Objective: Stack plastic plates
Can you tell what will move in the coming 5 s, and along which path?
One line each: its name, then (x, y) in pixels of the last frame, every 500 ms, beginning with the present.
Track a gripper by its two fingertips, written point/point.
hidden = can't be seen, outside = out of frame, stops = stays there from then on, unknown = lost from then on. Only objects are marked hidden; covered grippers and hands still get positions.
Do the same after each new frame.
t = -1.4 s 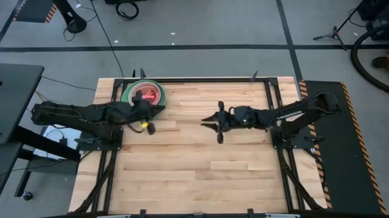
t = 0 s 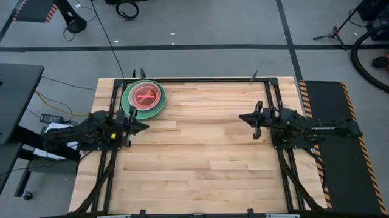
robot's left gripper: (148, 126)/(148, 127) (152, 126)/(152, 126) (149, 136)/(149, 136) (149, 138)/(149, 138) (149, 137)/(149, 138) (149, 133)/(149, 134) (149, 135)/(149, 136) (150, 136)/(150, 137) (150, 132)/(150, 133) (149, 131)/(149, 131) (149, 128)/(149, 128)
robot's right gripper: (239, 116)/(239, 116) (241, 125)/(241, 125) (242, 117)/(242, 117) (240, 120)/(240, 120) (243, 127)/(243, 127) (242, 125)/(242, 125) (243, 123)/(243, 123) (242, 122)/(242, 121) (244, 131)/(244, 130) (243, 126)/(242, 125) (242, 129)/(242, 129)

